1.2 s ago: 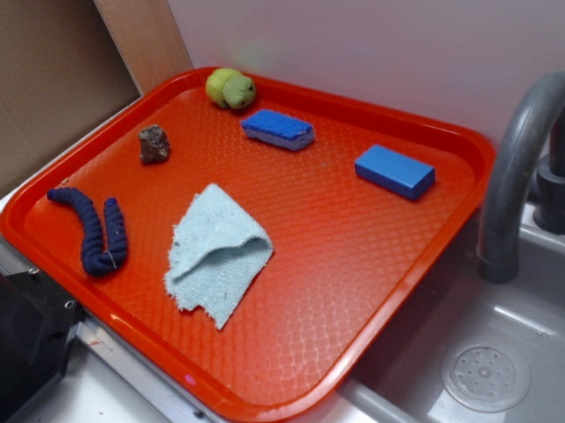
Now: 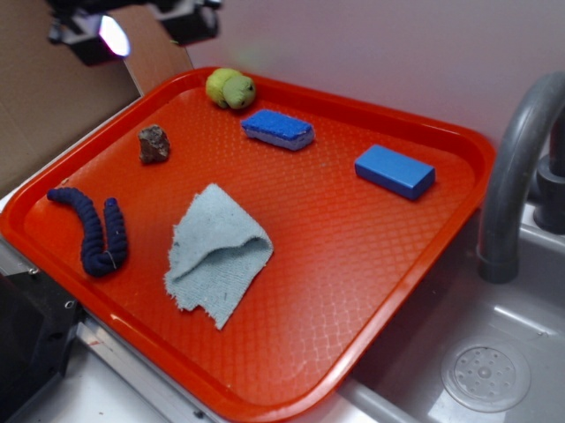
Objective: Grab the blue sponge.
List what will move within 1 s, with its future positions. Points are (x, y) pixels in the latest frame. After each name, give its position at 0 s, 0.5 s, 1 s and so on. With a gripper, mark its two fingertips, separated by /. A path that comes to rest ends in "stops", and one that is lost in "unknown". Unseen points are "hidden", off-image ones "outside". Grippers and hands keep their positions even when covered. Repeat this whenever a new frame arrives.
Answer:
robot's right gripper: (133, 61)/(202, 46) (235, 106)/(300, 96) (265, 138)/(325, 129)

